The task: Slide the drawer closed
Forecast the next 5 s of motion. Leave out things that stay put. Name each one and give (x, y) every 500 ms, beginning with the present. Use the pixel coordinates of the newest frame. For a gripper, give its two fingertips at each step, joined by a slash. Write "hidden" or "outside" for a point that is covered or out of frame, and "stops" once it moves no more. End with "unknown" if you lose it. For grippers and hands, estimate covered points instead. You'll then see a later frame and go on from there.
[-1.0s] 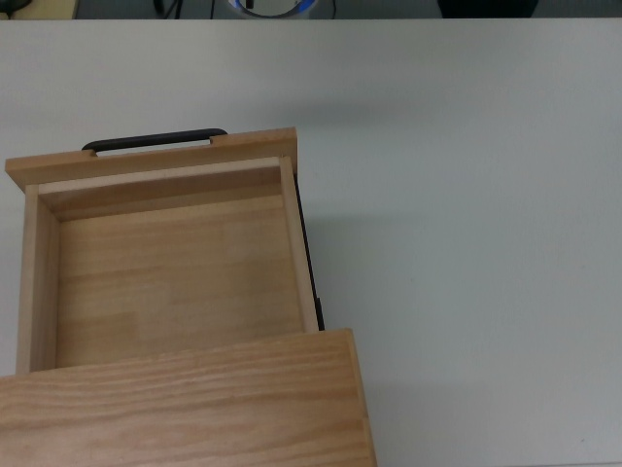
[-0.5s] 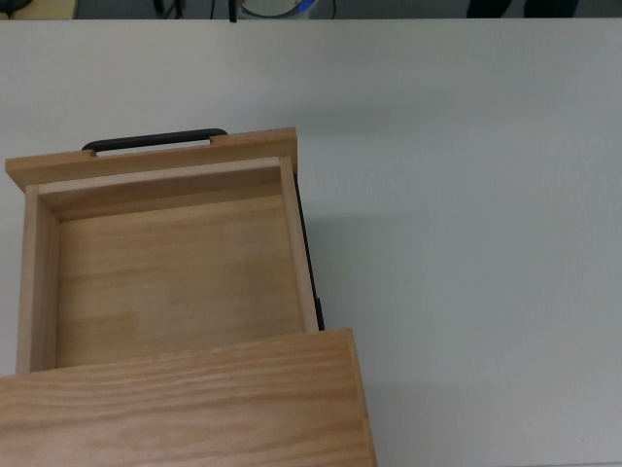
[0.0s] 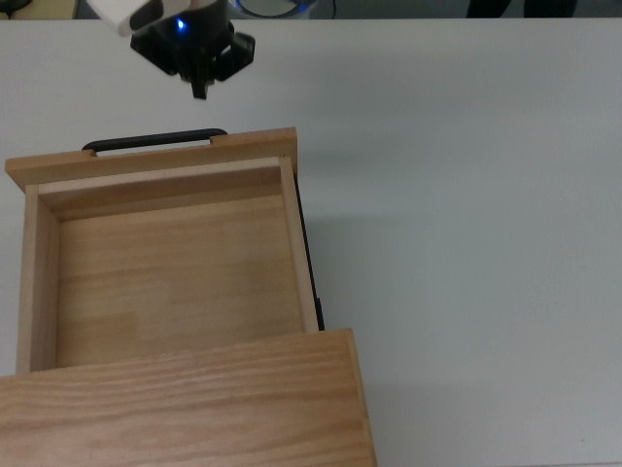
wooden drawer with black handle: (167, 259) (168, 282) (173, 377) (176, 426) (179, 456) (180, 462) stops
gripper: (199, 93)/(204, 93) (198, 151)/(199, 151) (203, 237)/(204, 237) (206, 319)/(207, 319) (212, 353)/(213, 353) (219, 358)/(220, 358) (234, 280)/(235, 280) (225, 79)/(227, 79) outside/(220, 3) outside outside

